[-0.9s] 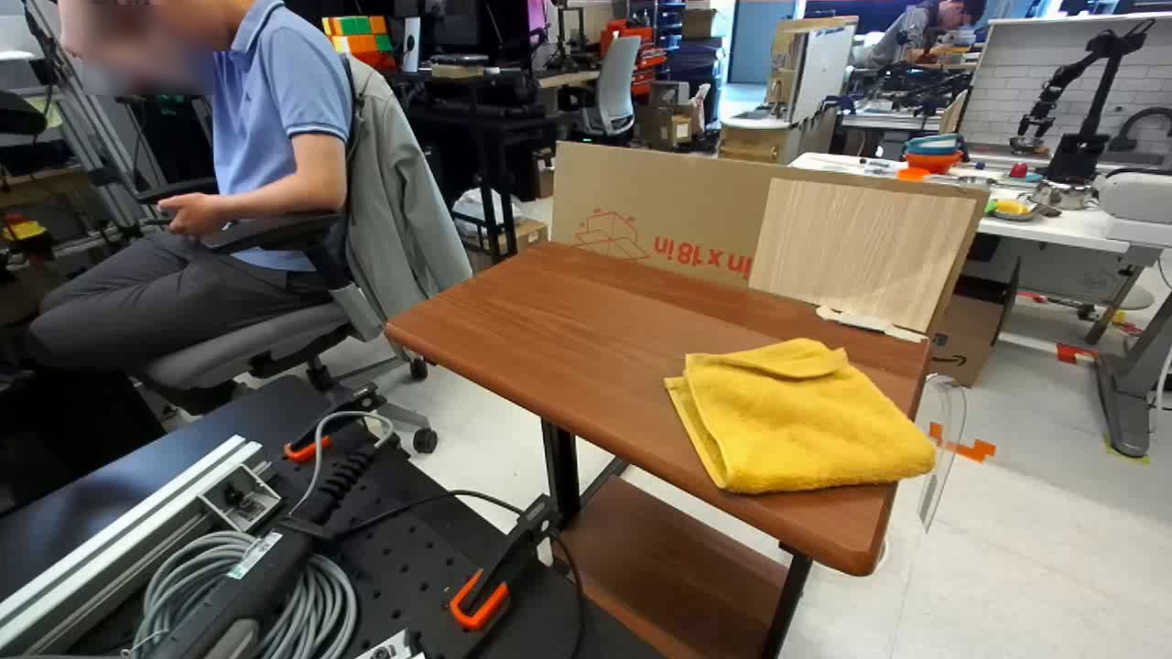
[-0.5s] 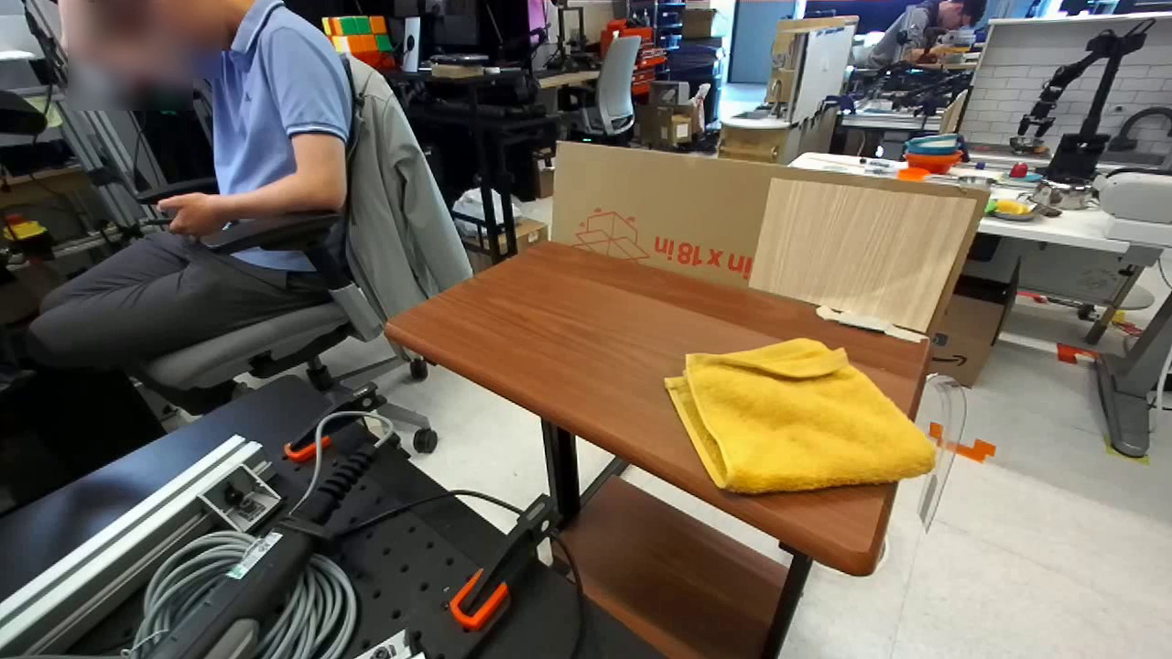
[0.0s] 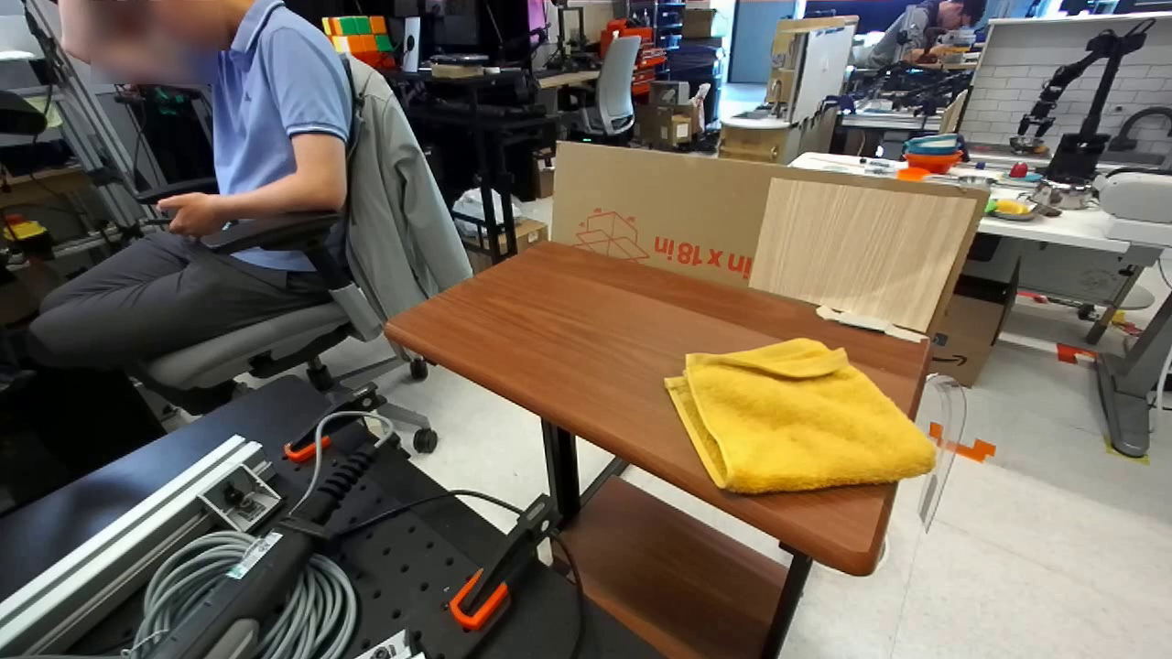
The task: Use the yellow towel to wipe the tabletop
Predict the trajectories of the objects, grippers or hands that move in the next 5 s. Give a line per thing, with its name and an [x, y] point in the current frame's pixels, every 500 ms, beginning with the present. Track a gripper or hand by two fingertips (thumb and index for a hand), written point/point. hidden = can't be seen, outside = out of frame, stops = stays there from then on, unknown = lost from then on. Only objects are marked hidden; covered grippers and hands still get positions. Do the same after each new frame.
yellow towel: [795, 417] [795, 417] [795, 417] [795, 417] [795, 417] [764, 436] [735, 438] [665, 390] [610, 362] [571, 357] [562, 352]
human hand on the left: outside outside outside outside [42, 48]/[28, 54] [70, 112]/[60, 126] [68, 114]/[59, 128] [61, 121]/[54, 133] outside outside outside
gripper: outside [885, 71]/[756, 51] [947, 312]/[866, 255] [936, 407]/[884, 353] [934, 404]/[884, 352] [859, 462]/[810, 412] [830, 478]/[780, 427] [743, 418]/[711, 368] [666, 378]/[633, 332] [637, 365]/[598, 322] [644, 363]/[605, 321]

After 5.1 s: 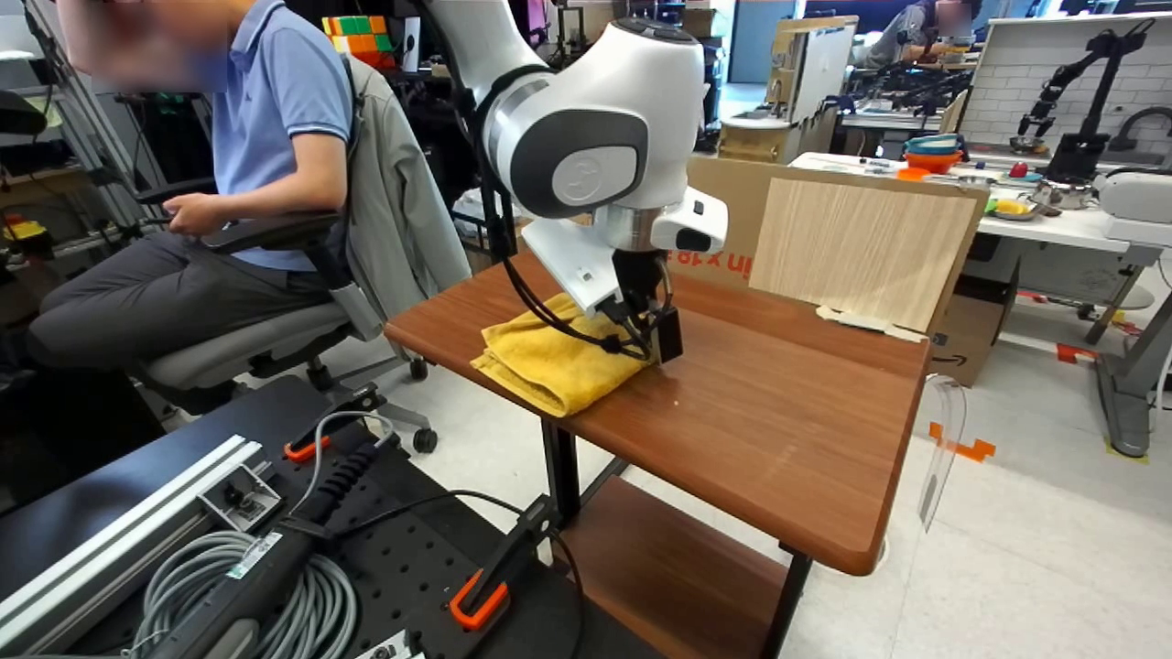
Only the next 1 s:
yellow towel: [562, 351] [506, 319] [540, 287]
gripper: [640, 362]/[602, 320] [575, 330]/[541, 292] [599, 285]/[570, 246]

